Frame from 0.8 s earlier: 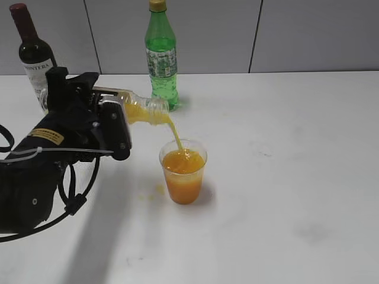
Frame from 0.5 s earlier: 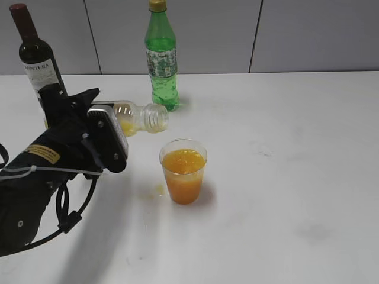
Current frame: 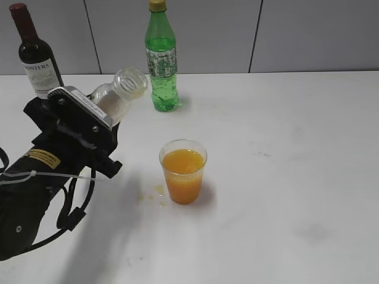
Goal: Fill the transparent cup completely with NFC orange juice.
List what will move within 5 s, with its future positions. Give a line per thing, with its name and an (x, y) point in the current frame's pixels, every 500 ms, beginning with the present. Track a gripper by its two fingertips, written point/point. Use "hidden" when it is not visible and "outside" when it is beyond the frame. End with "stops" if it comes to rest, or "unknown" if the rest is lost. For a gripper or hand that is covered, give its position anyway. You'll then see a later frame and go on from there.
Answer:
clear NFC orange juice bottle: (97, 114) (74, 95) (78, 87) (82, 79) (89, 81) (94, 86) stops
robot's left gripper: (90, 101)/(112, 123) (74, 96)/(101, 107) (68, 81)/(90, 88) (87, 82)/(107, 89) (98, 79)/(117, 86) (101, 90)/(119, 97) (98, 91)/(122, 99) (85, 99)/(111, 107) (58, 86)/(88, 97) (15, 24)/(53, 37) outside/(25, 31)

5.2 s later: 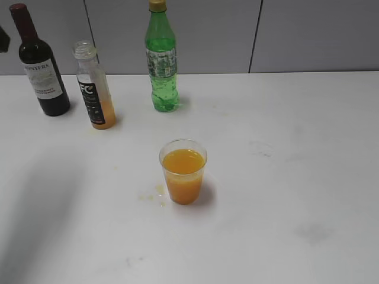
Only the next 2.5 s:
robot's left gripper: outside/(13, 39) outside outside outside outside outside

